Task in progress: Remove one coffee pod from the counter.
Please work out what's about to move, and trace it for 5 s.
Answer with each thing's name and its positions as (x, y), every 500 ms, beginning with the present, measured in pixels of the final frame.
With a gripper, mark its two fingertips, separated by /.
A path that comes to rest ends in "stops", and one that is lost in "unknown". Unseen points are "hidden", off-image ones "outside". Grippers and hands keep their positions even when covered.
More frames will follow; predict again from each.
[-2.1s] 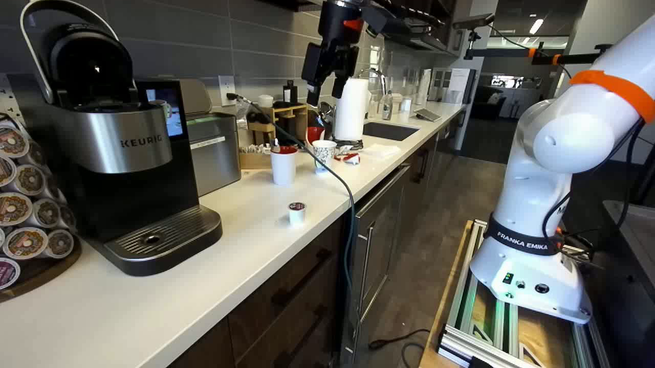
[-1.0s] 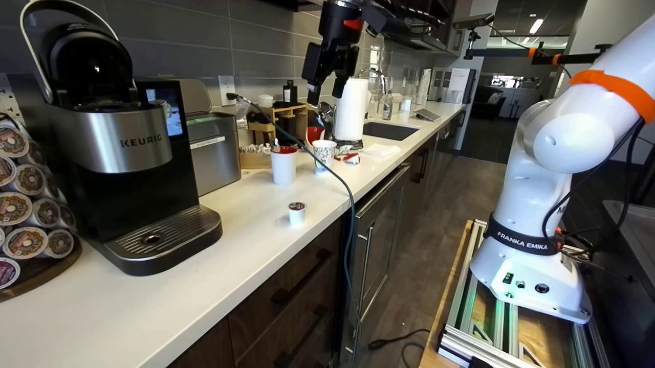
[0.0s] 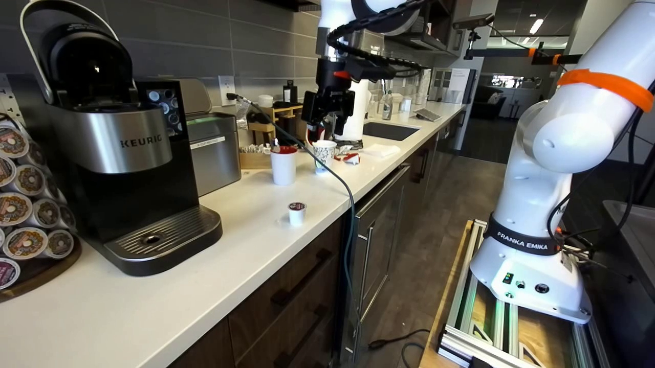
white coffee pod: (297, 214) (297, 214) (297, 214) (297, 214) (297, 213) (297, 203) (300, 146) (306, 84) (311, 48) hidden hidden
gripper: (337, 135)/(314, 141) (322, 149)/(300, 155) (315, 184)/(294, 194) (307, 197)/(285, 209) (304, 205)/(287, 215) (301, 201)/(289, 209) (297, 143)/(284, 151) (315, 53)/(300, 54) (317, 42)/(302, 43) outside outside

